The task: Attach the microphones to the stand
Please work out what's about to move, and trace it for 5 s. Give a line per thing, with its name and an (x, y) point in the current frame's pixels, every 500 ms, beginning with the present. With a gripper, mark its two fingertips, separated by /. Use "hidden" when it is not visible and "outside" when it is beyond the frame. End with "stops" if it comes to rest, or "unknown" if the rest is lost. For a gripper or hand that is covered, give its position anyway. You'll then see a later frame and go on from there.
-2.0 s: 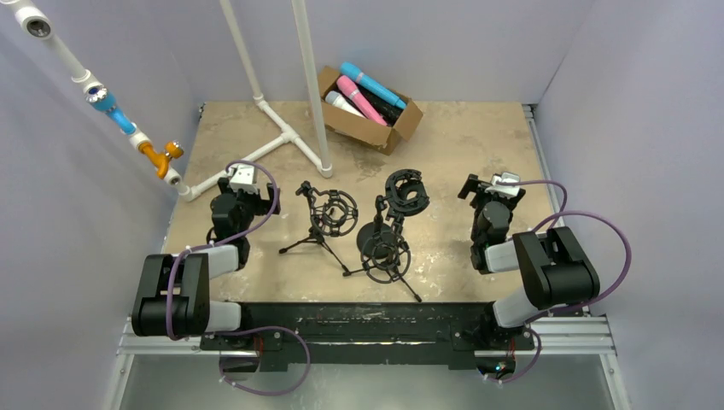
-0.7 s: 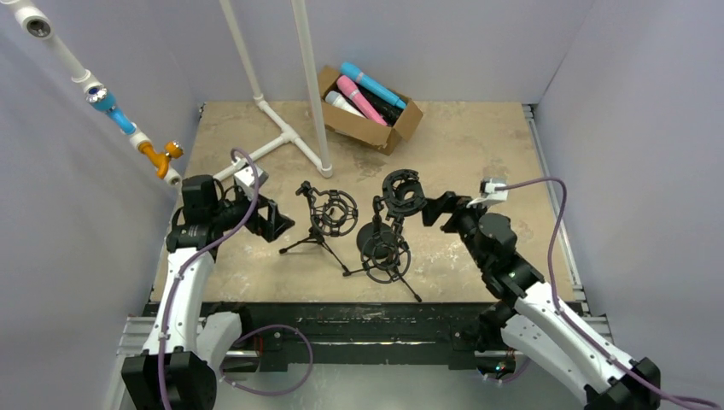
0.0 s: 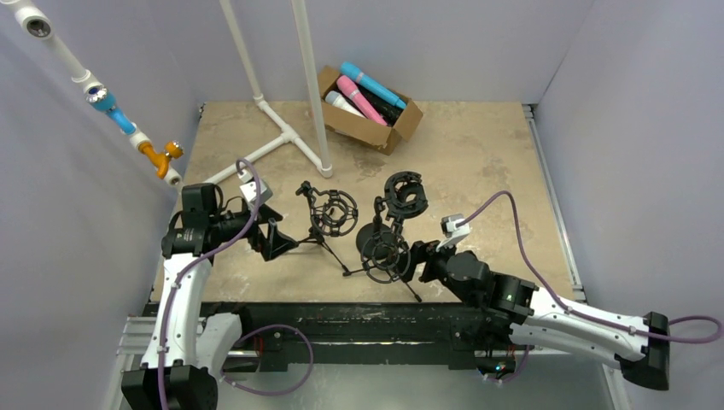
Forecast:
black tripod microphone stand: (324, 221) (324, 221) (324, 221) (324, 221) (321, 219) (317, 216) (299, 204) (285, 194) stops
black tripod microphone stand: (386, 259) (386, 258) (399, 246) (430, 235) (444, 215) (452, 191) (477, 189) (492, 188) (505, 188) stops
robot's left gripper: (284, 219)/(298, 243) (289, 218)/(303, 241) (299, 217)/(311, 239) (307, 207)/(318, 229) (317, 201)/(324, 220) (315, 205)/(316, 206) (298, 194)/(299, 196) (270, 182)/(275, 186) (260, 179)/(280, 193) (260, 182)/(283, 200) (262, 185)/(284, 202)
robot's right gripper: (392, 256)/(416, 249) (389, 244)/(404, 238) (393, 234)/(404, 230) (433, 223)/(445, 221) (473, 212)/(486, 216) (472, 198)/(482, 205) (499, 198)/(507, 208) (512, 202)/(518, 212) (489, 188)/(510, 213) (433, 208)/(465, 219) (381, 213)/(412, 205)

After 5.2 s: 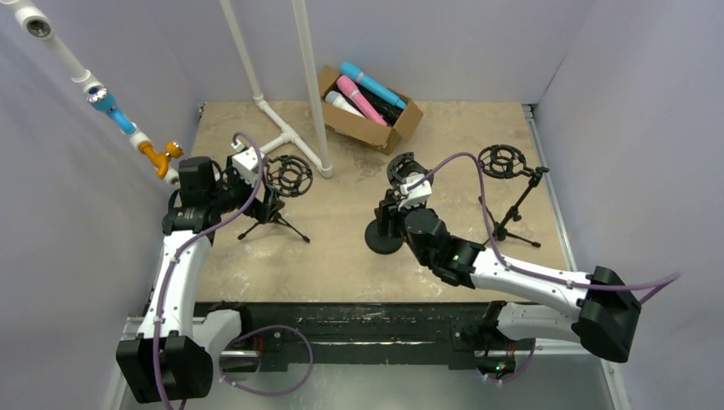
round-base microphone stand: (397, 204) (425, 184) (453, 164) (462, 161) stops
open cardboard box: (366, 112) (366, 112) (366, 112) (366, 112) (366, 112) (366, 112) (366, 112) (366, 113) (359, 152) (351, 194) (344, 216)
blue microphone: (372, 85) (372, 85) (372, 85) (372, 85) (372, 85) (372, 85) (372, 85) (373, 86) (372, 131) (371, 181) (366, 206)
pink microphone: (362, 102) (362, 102) (362, 102) (362, 102) (362, 102) (362, 102) (362, 102) (361, 104) (354, 144) (347, 188) (340, 210)
white microphone: (353, 111) (353, 111) (353, 111) (353, 111) (353, 111) (353, 111) (352, 111) (352, 113) (344, 149) (335, 190) (328, 211)
glittery black microphone with silver head: (378, 104) (378, 104) (378, 104) (378, 104) (378, 104) hidden hidden hidden hidden (358, 212) (355, 214)
robot's left gripper: (262, 185)/(284, 203) (258, 183)/(282, 201) (254, 184)/(280, 203) (249, 182)/(277, 200) (247, 185)/(273, 200) (258, 177)/(263, 180) (236, 168)/(264, 183) (240, 175)/(270, 196) (239, 182)/(270, 203) (249, 196)/(276, 220) (266, 221)/(289, 241)
robot's right gripper: (375, 210)/(397, 203) (409, 180)/(412, 180) (445, 156)/(447, 156) (426, 148)/(457, 154) (372, 192)/(405, 191) (355, 121)/(385, 118) (364, 118)/(390, 112) (371, 130)/(382, 127) (368, 146)/(368, 146) (342, 218)/(342, 218) (313, 232)/(328, 230)

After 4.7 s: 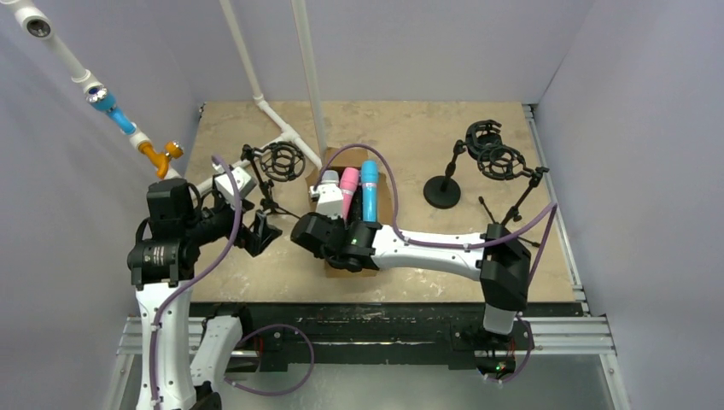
black tripod microphone stand: (275, 181) (275, 181) (276, 180) (276, 180) (275, 179) (274, 179) (273, 174) (269, 161) stops
open cardboard box: (347, 214) (341, 217) (339, 217) (339, 217) (339, 217) (339, 217) (339, 217) (337, 217) (329, 223) (327, 230) (328, 232)
blue microphone: (370, 205) (363, 207) (362, 207) (362, 207) (362, 207) (362, 207) (361, 207) (357, 207) (347, 214) (338, 223) (336, 225)
pink microphone: (344, 208) (337, 211) (336, 212) (336, 212) (336, 212) (336, 212) (336, 212) (334, 212) (326, 218) (324, 223) (325, 224)
white microphone: (330, 210) (326, 211) (325, 212) (325, 212) (325, 212) (325, 212) (324, 212) (324, 212) (315, 217) (313, 222) (313, 224)
glittery black microphone with silver head: (358, 212) (352, 216) (351, 216) (351, 216) (351, 216) (351, 216) (350, 217) (349, 217) (342, 223) (341, 230) (342, 232)
robot's left gripper: (256, 207)/(282, 230) (283, 229)/(304, 247) (298, 223)/(317, 237) (307, 217)/(319, 227) (301, 211)/(321, 228) (269, 226)/(294, 244) (247, 197)/(277, 211) (246, 163)/(276, 177) (233, 209)/(262, 224) (255, 225)/(279, 243) (282, 227)/(305, 242)
robot's right gripper: (320, 238)/(322, 237) (340, 215)/(357, 215) (358, 212)/(371, 213) (351, 215)/(364, 216) (353, 213)/(366, 212) (359, 202)/(376, 201) (367, 219)/(377, 219) (365, 219)/(366, 219) (351, 228)/(351, 228) (356, 238)/(365, 236) (356, 233)/(368, 233)

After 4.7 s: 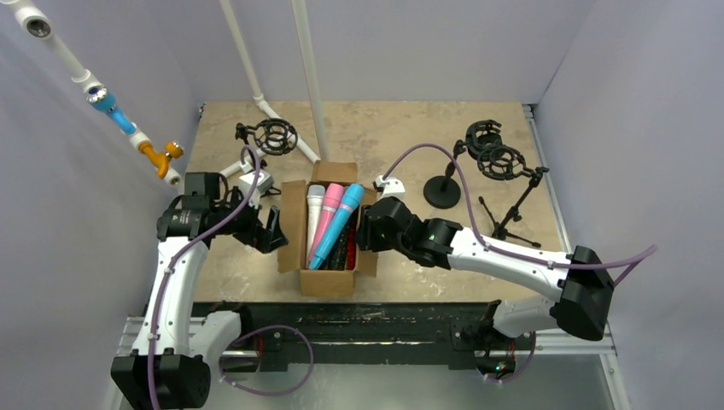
open cardboard box: (328, 232) (328, 232) (323, 234) (305, 242) (298, 246) (297, 248) (302, 249) (308, 249) (302, 248) (293, 246) (290, 244)
blue microphone: (336, 225) (336, 225) (331, 228) (310, 238) (302, 244) (300, 246) (303, 244) (308, 239) (327, 226) (354, 219) (352, 241)
pink microphone: (325, 224) (325, 224) (320, 225) (303, 230) (295, 234) (291, 237) (290, 237) (291, 236) (284, 236) (272, 234) (266, 235)
white microphone: (313, 224) (313, 224) (309, 224) (292, 225) (285, 228) (283, 230) (287, 232) (293, 234) (289, 234) (280, 233) (276, 234)
glittery black microphone with silver head: (342, 232) (342, 232) (336, 235) (316, 246) (307, 249) (306, 251) (313, 250) (321, 249) (317, 249) (310, 247) (305, 243)
red glitter microphone: (352, 238) (352, 238) (346, 241) (324, 254) (316, 259) (315, 260) hidden hidden hidden hidden hidden
robot's left gripper: (265, 227)/(288, 241) (284, 228)/(306, 241) (298, 236)/(303, 239) (278, 236)/(278, 236) (269, 240)/(269, 240) (267, 241)/(267, 241) (276, 245)/(276, 245) (281, 246)/(281, 246) (273, 243)/(273, 243) (259, 243)/(259, 243) (258, 248)/(258, 248)
robot's right gripper: (355, 238)/(367, 236) (354, 233)/(365, 232) (347, 238)/(357, 237) (333, 237)/(345, 237) (308, 230)/(325, 231) (297, 249)/(317, 248) (303, 235)/(318, 236) (302, 233)/(317, 233) (303, 224)/(315, 224) (350, 218)/(361, 218) (344, 234)/(354, 233)

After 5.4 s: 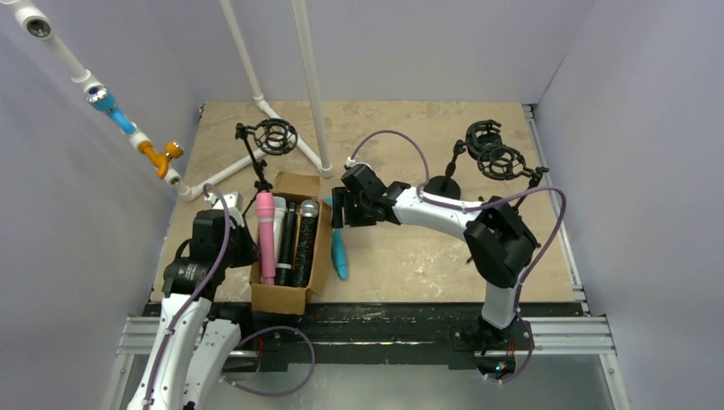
pink microphone: (266, 237) (266, 237) (266, 237) (267, 238) (266, 238) (323, 215) (364, 234) (359, 238) (347, 237) (342, 237) (340, 237)
white microphone: (276, 236) (277, 236) (277, 236) (275, 236) (273, 237) (272, 237) (271, 238) (271, 238) (268, 238) (265, 238) (261, 239)
robot's right gripper: (332, 225)/(352, 223) (307, 195)/(324, 193) (274, 231)/(290, 227) (260, 236)/(275, 233) (256, 238)/(265, 235) (294, 201)/(304, 200) (357, 227)/(367, 228) (351, 229)/(361, 230) (345, 223)/(360, 224) (299, 197)/(315, 195) (294, 239)/(311, 234)

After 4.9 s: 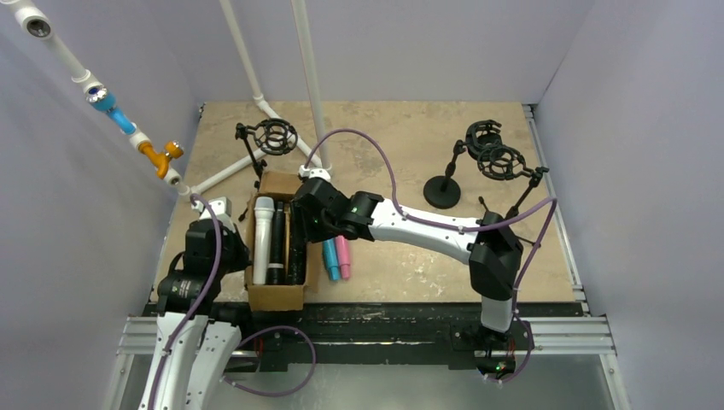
glittery black microphone with silver head: (297, 241) (296, 241) (296, 240) (289, 238) (284, 238) (314, 229) (365, 216) (363, 233) (353, 234) stops
robot's right gripper: (294, 239)/(311, 234) (287, 235)/(305, 230) (285, 244)/(303, 239) (281, 242)/(299, 237) (278, 242)/(295, 237) (276, 228)/(289, 225) (357, 213)/(369, 213) (358, 232)/(369, 231) (345, 217)/(363, 218) (272, 214)/(290, 210) (269, 243)/(287, 239)

